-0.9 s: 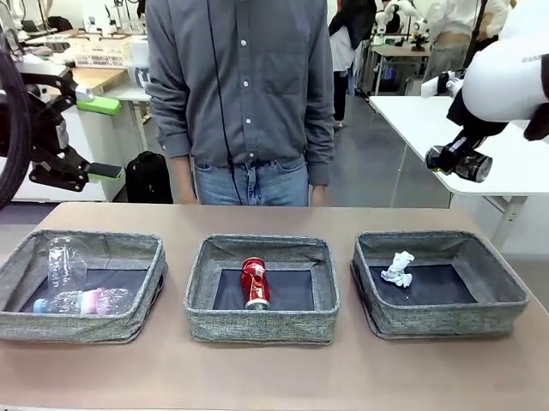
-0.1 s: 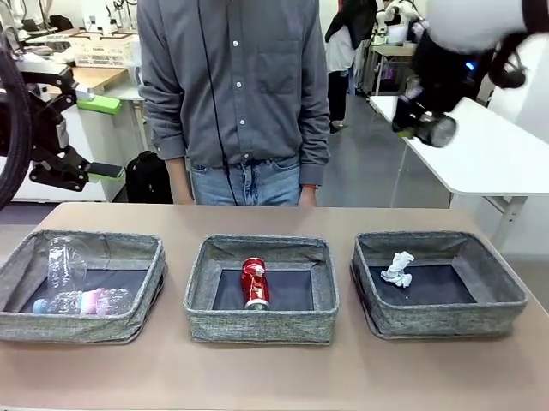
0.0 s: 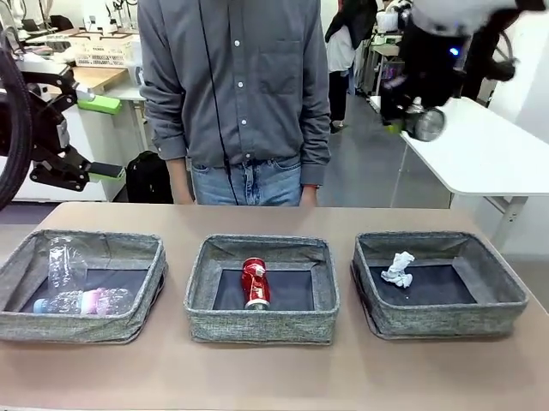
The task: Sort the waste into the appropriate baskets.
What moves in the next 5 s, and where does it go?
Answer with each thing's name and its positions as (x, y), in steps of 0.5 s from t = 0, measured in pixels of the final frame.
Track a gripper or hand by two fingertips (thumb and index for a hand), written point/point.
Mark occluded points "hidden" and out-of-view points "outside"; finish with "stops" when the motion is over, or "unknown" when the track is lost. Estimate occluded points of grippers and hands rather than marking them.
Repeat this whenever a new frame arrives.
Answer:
black soda can: (419, 121) (332, 109) (302, 106) (285, 79) (272, 66) (271, 64) (271, 64) (271, 64) (271, 64) (271, 64) (282, 137)
hand on the left: (195, 211)/(190, 226) (209, 211)/(205, 226) (217, 211)/(213, 226) stops
hand on the right: (301, 215)/(305, 230) (310, 219)/(313, 233) (315, 221)/(318, 235) (315, 221)/(318, 235) (314, 221)/(317, 235) (313, 221)/(316, 235) (313, 219)/(315, 234) (302, 183)/(299, 191) (278, 178)/(290, 200) (270, 188)/(286, 217) (271, 188)/(286, 217)
robot's right gripper: (415, 127)/(396, 131) (321, 119)/(299, 122) (311, 110)/(289, 114) (296, 83)/(271, 86) (291, 76)/(266, 77) (291, 74)/(265, 76) (291, 74)/(265, 76) (291, 74)/(265, 76) (291, 74)/(265, 76) (291, 74)/(265, 76) (276, 104)/(251, 104)

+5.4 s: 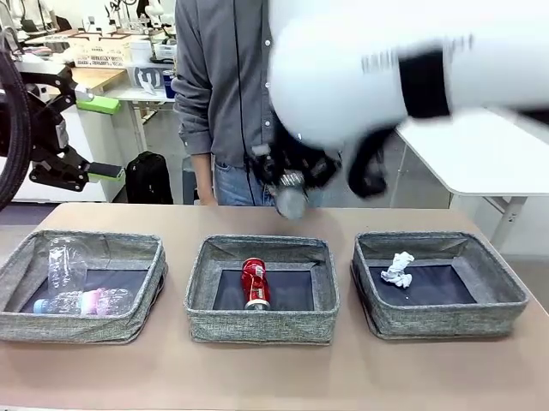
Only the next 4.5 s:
black soda can: (291, 195) (308, 252) (296, 255) (289, 285) (285, 285) stops
hand on the left: (217, 211)/(213, 225) (217, 211)/(213, 225) (217, 210)/(213, 224) (215, 210)/(211, 224) (215, 210)/(210, 225) (211, 211)/(206, 226) (200, 212)/(196, 227) (200, 213)/(196, 227) (208, 213)/(204, 228) (216, 214)/(212, 228)
hand on the right: (271, 188)/(287, 217) (272, 188)/(287, 218) (270, 187)/(285, 217) (269, 187)/(283, 215) (267, 185)/(284, 211) (286, 202)/(297, 221) (301, 220)/(305, 234) outside outside outside
robot's right gripper: (300, 196)/(278, 194) (316, 255)/(298, 251) (305, 260)/(287, 256) (316, 259)/(274, 249) (314, 258)/(272, 247) (325, 228)/(278, 211) (370, 164)/(336, 110) (359, 196)/(346, 132) (371, 175)/(361, 110) (368, 178)/(357, 112)

